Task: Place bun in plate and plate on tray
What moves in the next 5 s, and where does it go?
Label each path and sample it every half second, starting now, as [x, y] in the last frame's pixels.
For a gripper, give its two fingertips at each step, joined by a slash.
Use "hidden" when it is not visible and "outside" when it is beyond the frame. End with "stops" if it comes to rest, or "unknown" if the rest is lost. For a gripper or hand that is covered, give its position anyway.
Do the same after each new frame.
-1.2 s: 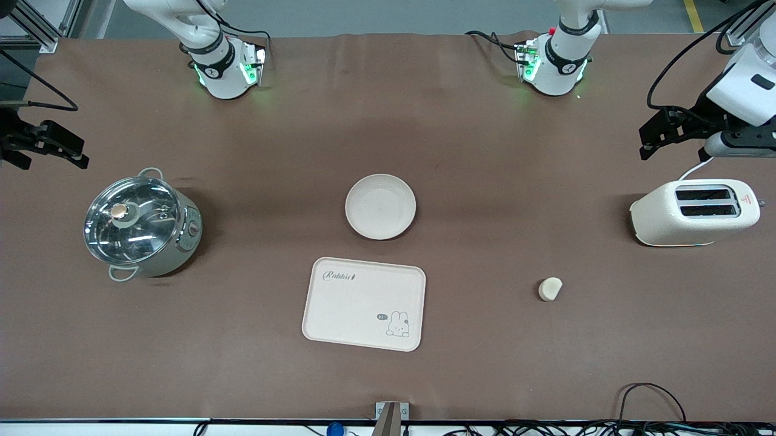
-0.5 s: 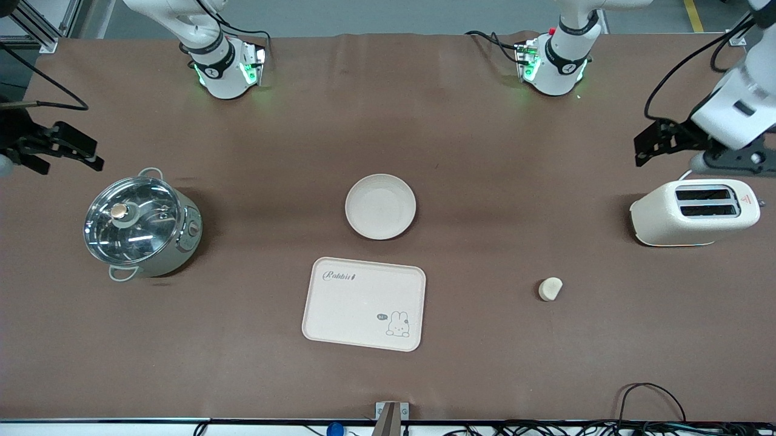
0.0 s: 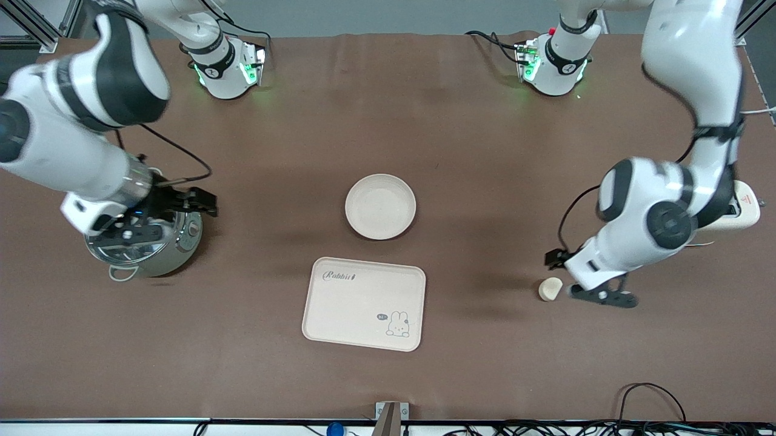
small white bun: [550, 288] hidden hidden hidden hidden hidden hidden hidden [388, 219] [387, 230] [384, 256]
round cream plate: [381, 206] [381, 206] [381, 206] [381, 206] [381, 206] [381, 206] [381, 206] [381, 206] [384, 205] [385, 213] [383, 238]
robot's left gripper: [555, 263]/[593, 269] [528, 275]/[560, 286] [541, 278]/[561, 285] [542, 280]/[546, 282] [458, 244]/[462, 244] [377, 211]/[381, 211] [371, 220]/[395, 215] [369, 219]/[398, 212] [392, 227]/[424, 223] [505, 256]/[546, 260] [578, 221]/[626, 226]
robot's right gripper: [172, 217]/[213, 213] [226, 208]/[260, 204] [254, 200]/[285, 198] [271, 192]/[302, 191] [288, 167]/[320, 169] [304, 183]/[333, 185] [323, 191]/[346, 195] [336, 192]/[357, 195] [354, 198]/[358, 199] [353, 206]/[355, 206] [351, 230]/[353, 230]

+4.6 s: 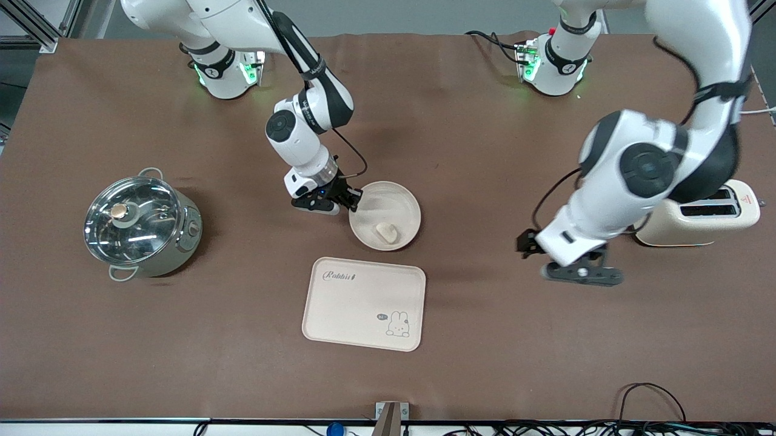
small white bun: [387, 233] [382, 263] [364, 304] [369, 311] stops
round cream plate: [384, 216] [382, 244] [364, 284] [368, 292] stops
robot's left gripper: [527, 253]/[569, 257] [594, 214]/[643, 220] [677, 166]/[733, 169] [652, 164]/[708, 171] [655, 165]/[711, 171] stops
robot's right gripper: [353, 209]/[354, 209] [349, 237]/[351, 238] [330, 278]/[332, 279] [336, 283]/[338, 284] [330, 287]/[339, 289] [307, 287]/[332, 293] [245, 267]/[277, 270] [181, 239]/[220, 239] [67, 209]/[114, 213] [9, 148]/[60, 151] [24, 118]/[76, 121]

